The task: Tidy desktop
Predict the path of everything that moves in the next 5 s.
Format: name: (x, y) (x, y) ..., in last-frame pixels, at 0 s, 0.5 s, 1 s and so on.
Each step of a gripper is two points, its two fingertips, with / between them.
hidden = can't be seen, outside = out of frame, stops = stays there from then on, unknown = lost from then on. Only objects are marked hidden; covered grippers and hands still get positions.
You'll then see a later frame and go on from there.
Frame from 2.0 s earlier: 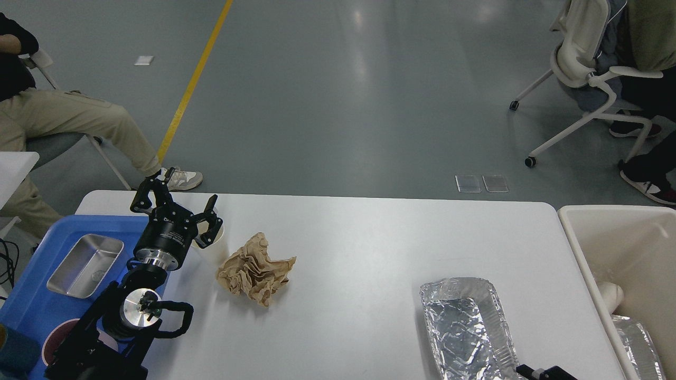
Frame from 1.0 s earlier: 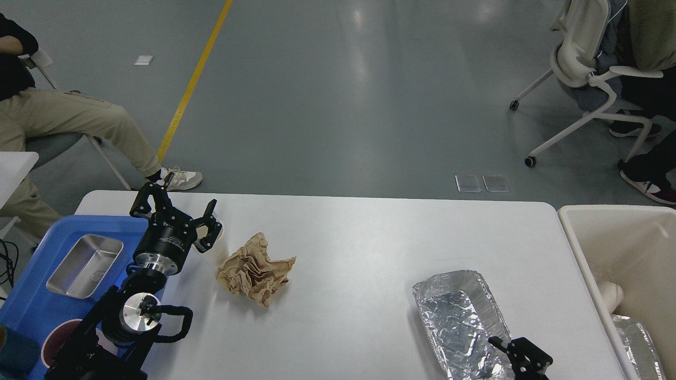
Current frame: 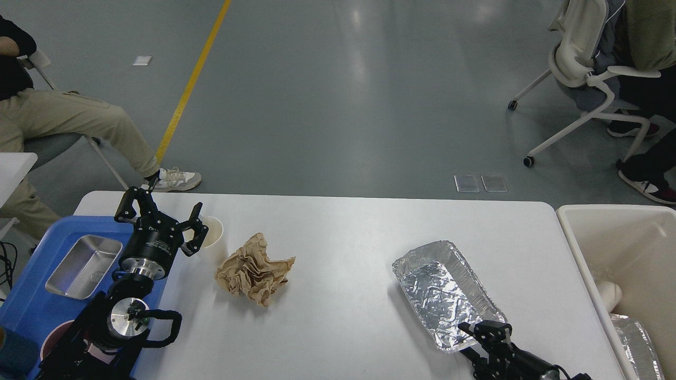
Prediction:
aluminum foil tray: (448, 294) (465, 280) (509, 266) (483, 219) (426, 222) (406, 245) (386, 269) (371, 262) (367, 254) stops
robot's left gripper: (159, 179)/(198, 203) (154, 181)/(193, 204) (156, 181)/(196, 204) (156, 182)/(195, 205) (153, 181)/(193, 205) (146, 184)/(185, 208) (133, 183)/(174, 205) (110, 175)/(148, 204) (13, 189)/(22, 235) outside outside
robot's right gripper: (457, 328)/(457, 333) (460, 320)/(460, 320) (515, 308)/(515, 308) (507, 237)/(507, 237) (449, 240)/(449, 240) (434, 264)/(434, 264) (434, 282)/(434, 282) (417, 274)/(417, 274) (413, 270)/(413, 270) stops

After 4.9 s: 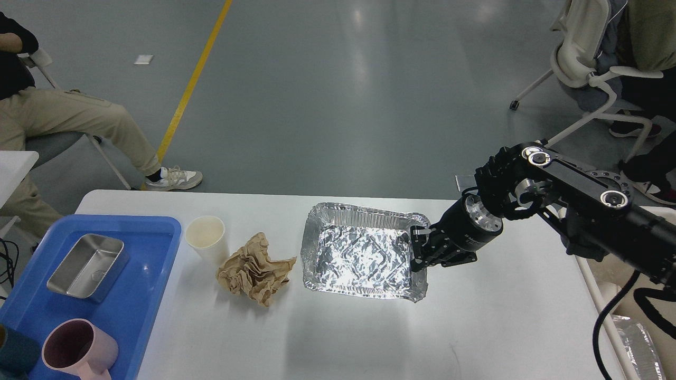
white paper cup: (208, 240) (208, 240) (208, 240) (208, 240) (208, 240) (208, 240) (206, 242) (202, 245) (148, 199) (118, 150) (150, 147)
robot's left gripper: outside outside (84, 180)/(45, 185) (165, 216)/(139, 203) (191, 216)/(167, 203) (218, 222)/(195, 209) (202, 230)/(198, 228) (196, 237)/(196, 237) (128, 199)/(127, 199) (105, 140)/(104, 141) (131, 135)/(129, 135)

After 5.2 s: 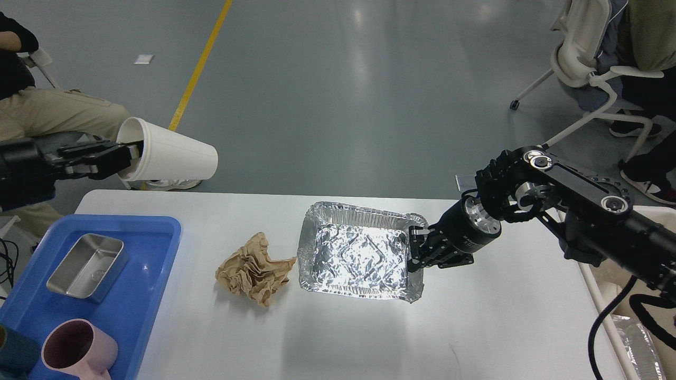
white paper cup: (166, 152) (261, 166) (350, 189) (381, 204) (385, 248) (389, 272) (376, 273) (375, 274) (368, 273) (361, 270) (357, 265)
robot's left gripper: (164, 140)/(162, 139) (275, 167)/(274, 166) (353, 174)/(351, 172) (387, 189)/(381, 182) (386, 191)/(364, 167) (322, 158)/(294, 146) (171, 141)/(144, 157) (16, 194)/outside (87, 234)/(48, 228) (187, 241)/(161, 211) (258, 260)/(238, 229)

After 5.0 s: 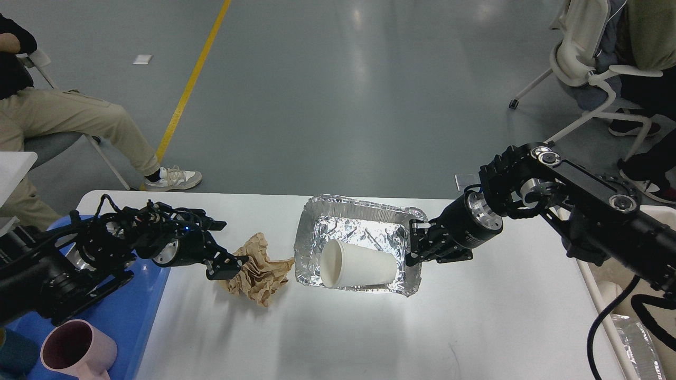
aluminum foil tray: (359, 245) (358, 244) (359, 246) (359, 247) (360, 247) (359, 246) (360, 243) (360, 238) (364, 238) (369, 239) (372, 239)
white paper cup: (357, 265) (355, 260) (356, 262) (355, 265) (357, 264) (357, 263) (357, 260) (357, 256) (361, 255) (365, 255) (367, 255)
crumpled brown paper: (255, 270) (228, 260) (192, 247) (161, 219) (200, 186) (264, 165) (331, 179) (378, 203) (385, 199) (396, 197) (399, 198)
robot's left gripper: (258, 260)/(238, 229) (264, 263)/(262, 260) (208, 237)/(208, 237) (144, 197)/(143, 197) (199, 166)/(197, 166) (277, 144)/(276, 143) (351, 167)/(350, 165) (391, 198)/(372, 167) (394, 168)/(365, 143) (271, 110)/(247, 116) (122, 86)/(130, 118)

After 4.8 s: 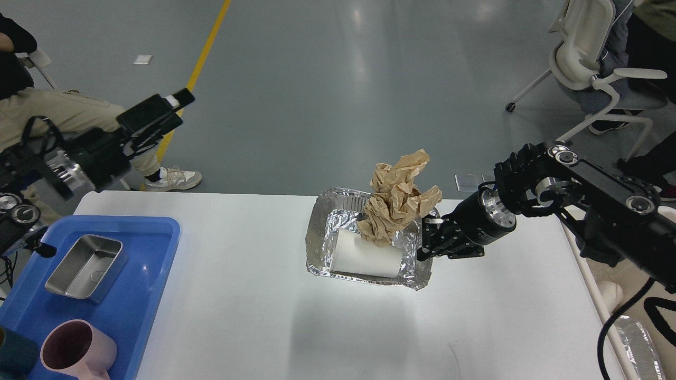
aluminum foil tray: (371, 239) (375, 240) (406, 230) (455, 221) (495, 211) (525, 209) (560, 213) (602, 223) (643, 244) (670, 267) (668, 300)
white paper cup: (367, 254) (369, 255) (397, 244) (441, 233) (480, 222) (510, 219) (543, 223) (583, 228) (623, 245) (656, 264) hidden
crumpled brown paper: (398, 197) (401, 198) (435, 190) (488, 186) (532, 176) (566, 175) (608, 184) (652, 196) (672, 222) hidden hidden
robot's left gripper: (175, 87)/(168, 112) (82, 108)/(110, 140) (81, 127)/(119, 156) (84, 137)/(119, 166) (80, 146)/(115, 175) (79, 147)/(114, 176) (81, 148)/(115, 177) (77, 152)/(111, 181) (77, 154)/(110, 183) stops
robot's right gripper: (416, 257)/(416, 257) (420, 258)/(420, 258) (447, 252)/(447, 252) (497, 250)/(497, 250) (536, 241)/(536, 241) (565, 243)/(565, 243) (597, 253)/(597, 253) (634, 266)/(634, 266) (675, 291)/(675, 291) outside outside

